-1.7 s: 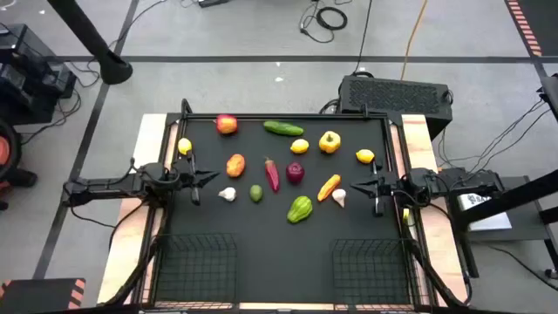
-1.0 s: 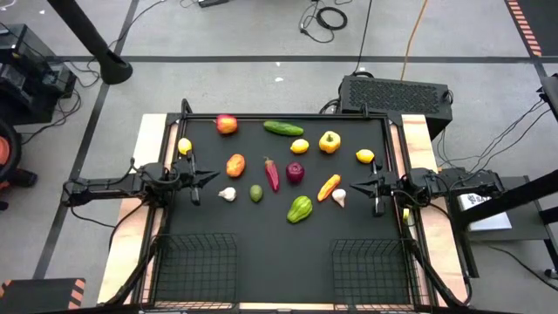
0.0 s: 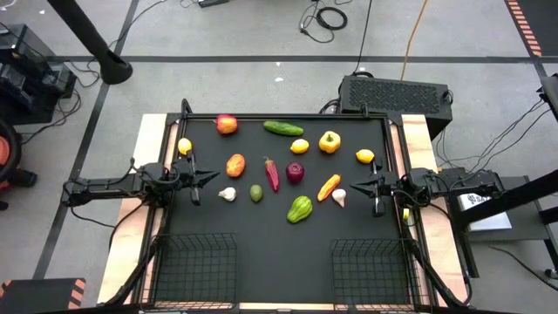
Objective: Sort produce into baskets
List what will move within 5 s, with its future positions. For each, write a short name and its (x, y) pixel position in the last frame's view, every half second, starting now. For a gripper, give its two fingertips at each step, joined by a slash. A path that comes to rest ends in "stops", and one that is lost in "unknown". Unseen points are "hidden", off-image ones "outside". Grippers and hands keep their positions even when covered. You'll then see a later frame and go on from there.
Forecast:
left gripper: (220, 173)/(220, 173) (220, 173)/(220, 173) (220, 173)/(220, 173) (220, 173)/(220, 173) (220, 173)/(220, 173) (220, 173)/(220, 173) (220, 172)/(220, 172) (217, 167)/(217, 167) (205, 145)/(205, 145) (205, 125)/(205, 125) (237, 149)/(237, 149)
right gripper: (350, 185)/(350, 185) (350, 185)/(350, 185) (350, 185)/(350, 185) (350, 185)/(350, 185) (350, 185)/(350, 185) (350, 185)/(350, 185) (350, 185)/(350, 185) (350, 185)/(350, 185) (350, 185)/(350, 185) (350, 184)/(350, 184) (355, 167)/(355, 167)

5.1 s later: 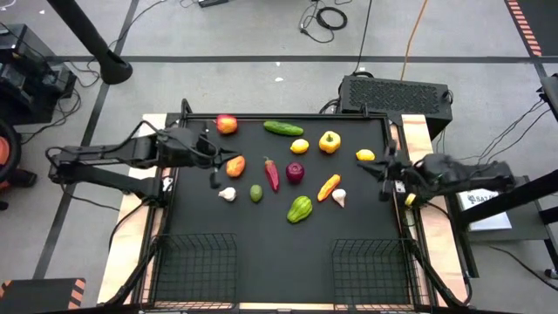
left gripper: (242, 154)/(242, 154) (243, 154)/(243, 154) (244, 152)/(244, 153) (241, 150)/(240, 162) (239, 149)/(237, 173) (240, 150)/(237, 178) (239, 153)/(237, 179) (240, 154)/(238, 177) (244, 153)/(241, 174) (248, 151)/(244, 171) (246, 148)/(244, 169)
right gripper: (357, 163)/(357, 163) (338, 158)/(338, 167) (320, 162)/(317, 177) (310, 165)/(308, 178) (304, 163)/(303, 177) (301, 160)/(301, 179) (300, 162)/(301, 179) stops

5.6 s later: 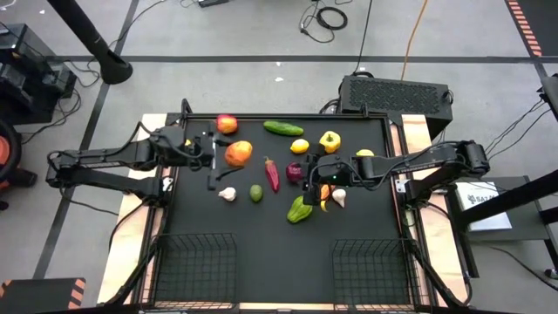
orange mango: (238, 154) (244, 168) (251, 183) (257, 198) (257, 198) (255, 199) (256, 200) (258, 203) (276, 210) (312, 223) (357, 250)
left gripper: (243, 143)/(242, 167) (250, 158)/(246, 181) (256, 173)/(250, 195) (262, 188)/(254, 209) (262, 188)/(254, 210) (262, 188)/(253, 210) (262, 188)/(253, 210) (263, 183)/(255, 208) (257, 173)/(253, 198) (246, 162)/(249, 186) (247, 163)/(250, 187)
right gripper: (293, 163)/(293, 183) (285, 172)/(286, 193) (277, 180)/(279, 204) (269, 188)/(272, 214) (251, 188)/(256, 211) (248, 191)/(254, 210) (249, 192)/(254, 211) (251, 194)/(257, 213) (271, 200)/(275, 220) (308, 211)/(310, 233) (353, 239)/(354, 259)

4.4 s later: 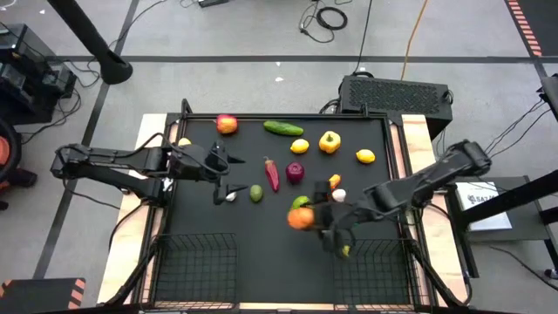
orange mango: (303, 218) (348, 245) (385, 263) (391, 270) (390, 276) stops
left gripper: (246, 161)/(248, 186) (247, 162)/(250, 187) (250, 164)/(252, 188) (255, 165)/(258, 188) (257, 165)/(261, 188) (258, 160)/(262, 183) (260, 152)/(265, 177) (272, 152)/(276, 176) (284, 157)/(288, 179) (289, 158)/(291, 181) (291, 160)/(292, 181)
right gripper: (299, 206)/(301, 228) (344, 234)/(345, 254) (380, 255)/(382, 273) (386, 259)/(392, 281) (379, 247)/(386, 272) (364, 227)/(369, 251) (341, 205)/(348, 228) (331, 194)/(339, 215) stops

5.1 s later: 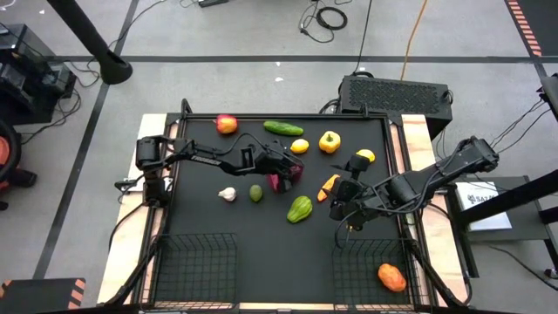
red onion: (293, 171) (289, 170) (289, 168) (289, 167) (288, 166) (288, 165) (289, 165) (288, 165) (287, 165) (286, 165) (273, 179)
left gripper: (290, 160)/(292, 181) (289, 160)/(290, 180) (289, 159)/(291, 179) (289, 157)/(291, 177) (288, 155)/(291, 176) (288, 155)/(290, 176) (288, 155)/(289, 175) (288, 155)/(288, 175) (287, 155)/(288, 175) (286, 155)/(287, 175) (274, 170)/(273, 189)

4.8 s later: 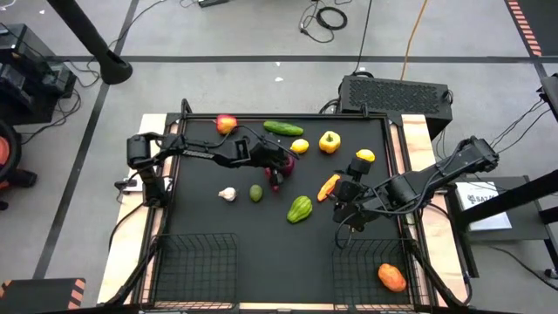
red onion: (284, 165) (255, 200) (227, 235) (203, 261) (188, 271) (184, 257) stops
left gripper: (285, 155)/(285, 175) (257, 191)/(255, 211) (229, 227)/(225, 246) (205, 253)/(200, 271) (189, 265)/(182, 281) (187, 249)/(179, 275) (193, 232)/(188, 258) (203, 215)/(200, 243) (225, 205)/(218, 237) (241, 205)/(224, 232) (242, 201)/(226, 229)
right gripper: (331, 196)/(337, 215) (329, 188)/(330, 209) (327, 179)/(323, 203) (325, 174)/(319, 200) (323, 174)/(317, 200) (323, 174)/(317, 201) (320, 177)/(315, 204) (314, 183)/(310, 209) (297, 194)/(297, 219) (295, 195)/(300, 218) (296, 197)/(303, 219)

